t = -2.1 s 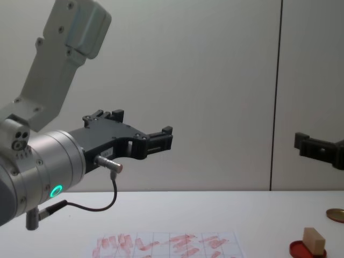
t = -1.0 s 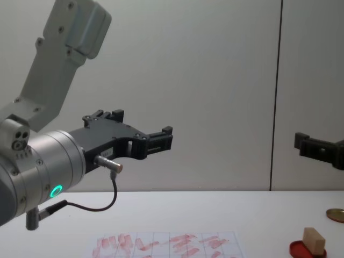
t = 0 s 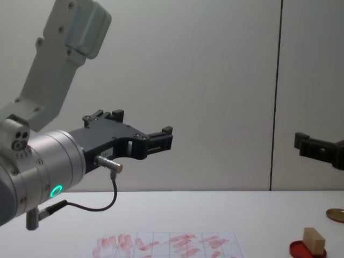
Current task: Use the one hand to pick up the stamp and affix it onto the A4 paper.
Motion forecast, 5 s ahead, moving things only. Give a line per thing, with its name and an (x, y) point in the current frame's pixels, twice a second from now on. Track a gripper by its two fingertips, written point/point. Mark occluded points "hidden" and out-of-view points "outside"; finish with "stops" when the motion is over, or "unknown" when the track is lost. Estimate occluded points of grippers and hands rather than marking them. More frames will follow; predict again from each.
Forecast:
robot's right gripper: (294, 141)/(342, 133) (307, 147)/outside (315, 172)/outside (309, 191)/outside (304, 205)/outside (297, 215)/(339, 216) (293, 227)/(331, 227) (299, 236)/(319, 236) (306, 238)/(315, 238) (309, 243)/(319, 242) (308, 233)/(318, 232)

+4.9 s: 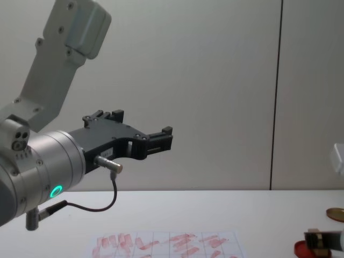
wooden block stamp: (318, 242) (301, 214) (268, 216) (234, 235) (218, 250) (214, 255) (212, 256) (210, 257) hidden (207, 256) (204, 219)
robot's right gripper: (309, 238)/(319, 238) (295, 207)/(304, 206) (259, 208)/(268, 207) (222, 231)/(231, 229) (208, 250)/(217, 247) outside/(213, 255) outside outside outside outside (193, 218)/(202, 215)

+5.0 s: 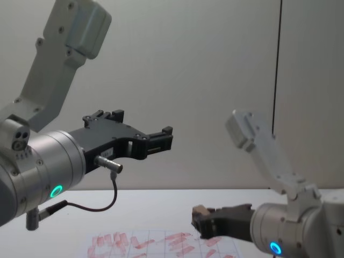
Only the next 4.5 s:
wooden block stamp: (204, 219) (207, 212) (246, 216) (272, 219) (298, 222) (313, 227) (313, 234) (313, 240) stops
robot's right gripper: (193, 218)/(202, 215) (196, 210)/(205, 207) (236, 215)/(245, 212) (275, 209)/(284, 207) (297, 213)/(306, 211) (306, 225)/(315, 223) (302, 232)/(311, 230) (289, 235)/(316, 228) (284, 212)/(324, 202) (297, 177)/(339, 166)

